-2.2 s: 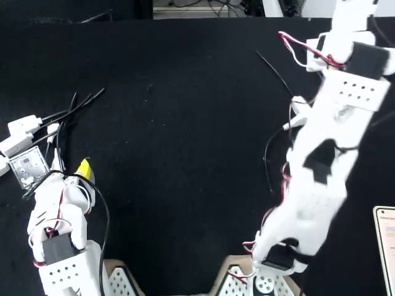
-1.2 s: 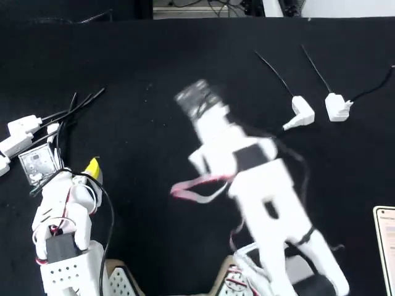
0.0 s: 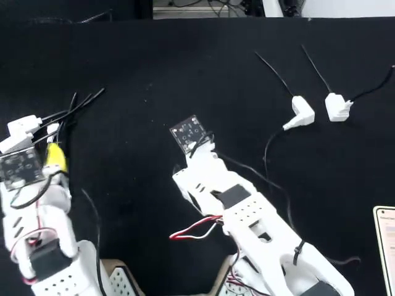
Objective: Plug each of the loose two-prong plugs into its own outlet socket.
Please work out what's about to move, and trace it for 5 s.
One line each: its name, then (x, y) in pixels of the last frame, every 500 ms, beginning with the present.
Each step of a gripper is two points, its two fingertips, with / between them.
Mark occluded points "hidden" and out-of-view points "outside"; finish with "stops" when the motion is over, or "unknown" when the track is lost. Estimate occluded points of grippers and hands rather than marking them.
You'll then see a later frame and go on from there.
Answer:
white outlet socket with black cord: hidden hidden (1, 166) (1, 166) (2, 164) (7, 173) hidden hidden hidden hidden (148, 203)
left gripper: (52, 143)/(27, 152) (33, 149)/(9, 154) (5, 170)/(0, 157) (1, 172)/(0, 157) (2, 167)/(2, 157) (2, 171)/(9, 163) outside (114, 186)/(101, 177) (144, 179)/(131, 172) (135, 175)/(120, 171) (137, 187)/(116, 180)
right gripper: (177, 166)/(189, 158) (177, 166)/(189, 158) (177, 166)/(189, 158) (177, 168)/(189, 159) (177, 168)/(189, 159) (177, 168)/(189, 159) (183, 165)/(196, 157) (208, 154)/(223, 149) stops

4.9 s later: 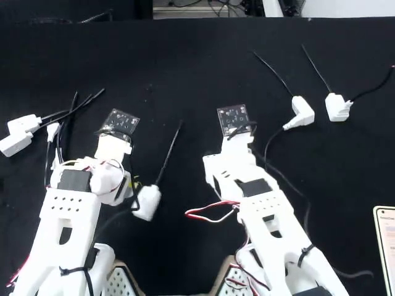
white outlet socket with black cord: (147, 203) (150, 205) (159, 207) (168, 209) (178, 210) (177, 208) stops
left gripper: (137, 184)/(115, 178) (137, 200)/(118, 187) (146, 188)/(125, 179) (154, 176)/(132, 170) (163, 165)/(139, 162) (160, 157)/(134, 157) (157, 148)/(129, 151) (142, 154)/(111, 172) (124, 178)/(90, 190) (121, 176)/(86, 180) (149, 203)/(133, 196)
right gripper: (210, 153)/(225, 148) (210, 153)/(225, 148) (224, 149)/(240, 145) (238, 145)/(254, 142) (252, 141)/(269, 139) (252, 141)/(269, 139) (252, 141)/(269, 139) (252, 141)/(269, 139) (252, 141)/(269, 139) (252, 141)/(269, 139) (246, 141)/(263, 138)

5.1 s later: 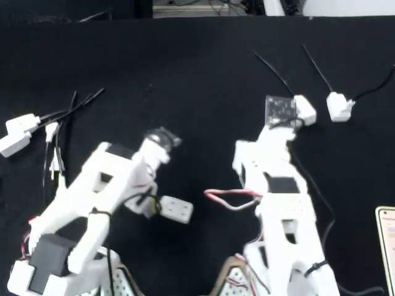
white outlet socket with black cord: (175, 208) (167, 192) (159, 188) (156, 186) stops
white two-prong plug with black cord: (64, 192) hidden (64, 192) (64, 192) hidden hidden hidden hidden hidden hidden (173, 139)
left gripper: (156, 211)/(144, 201) (139, 179)/(133, 183) (105, 170)/(82, 172) (83, 178)/(55, 184) (72, 185)/(53, 192) (80, 176)/(70, 179) (117, 152)/(105, 151) (154, 140)/(142, 135) (183, 143)/(166, 136) (170, 139)/(147, 134) (134, 140)/(111, 141)
right gripper: (244, 141)/(262, 138) (244, 141)/(262, 138) (244, 141)/(262, 138) (244, 141)/(262, 138) (244, 141)/(262, 138) (247, 140)/(264, 138) (252, 140)/(269, 139) (256, 139)/(273, 139) (254, 140)/(271, 139) (248, 139)/(267, 138) (235, 139)/(252, 135)

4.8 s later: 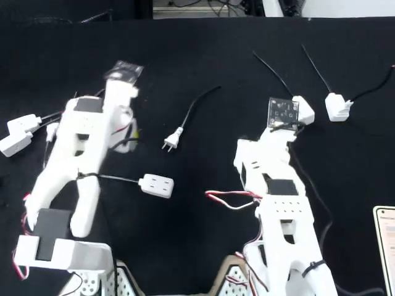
white two-prong plug with black cord: (173, 139) hidden hidden hidden hidden hidden (197, 163) (197, 191) (200, 192) hidden hidden
left gripper: (138, 134)/(115, 134) (128, 148)/(104, 152) (117, 161)/(94, 169) (109, 171)/(85, 183) stops
right gripper: (244, 137)/(265, 136) (221, 142)/(232, 134) (198, 147)/(199, 132) (177, 149)/(169, 131) (177, 147)/(170, 133) (181, 149)/(175, 139) (202, 170)/(202, 158) (201, 197)/(202, 186) (199, 197)/(201, 186) (195, 197)/(198, 186) (189, 197)/(192, 186)

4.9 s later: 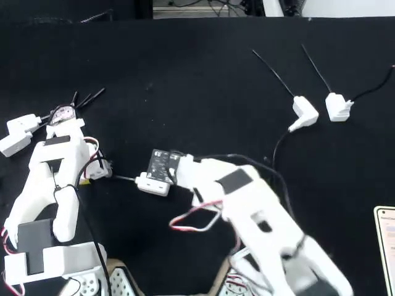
left gripper: (109, 171)/(85, 183) (104, 168)/(79, 176) (102, 159)/(77, 166) (116, 157)/(90, 160) (122, 154)/(98, 159) (127, 155)/(105, 158) stops
right gripper: (193, 197)/(195, 186) (174, 194)/(178, 183) (165, 192)/(169, 181) (156, 191)/(160, 180) (154, 189)/(159, 178) (153, 190)/(158, 179) (153, 190)/(158, 179) (150, 193)/(156, 182) (147, 196)/(154, 184) stops

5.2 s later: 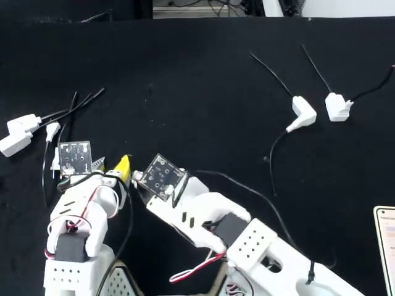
white outlet socket with black cord: (149, 182) (149, 184) (149, 184) (149, 183) (149, 183) (150, 179) (156, 170) stops
left gripper: (127, 155)/(105, 157) (98, 153)/(75, 160) (103, 155)/(83, 164) (108, 158)/(91, 168) (113, 160)/(99, 173) (113, 160)/(101, 173) (123, 175)/(114, 185) (125, 185)/(116, 192) (116, 177)/(96, 184) (113, 171)/(89, 175) (112, 169)/(86, 171)
right gripper: (147, 196)/(154, 184) (158, 189)/(165, 178) (161, 190)/(167, 179) (164, 191)/(169, 180) (167, 192)/(170, 181) (169, 185)/(170, 174) (177, 168)/(172, 157) (175, 164)/(169, 154) (173, 165)/(164, 153) (170, 162)/(159, 149) (169, 160)/(156, 146)

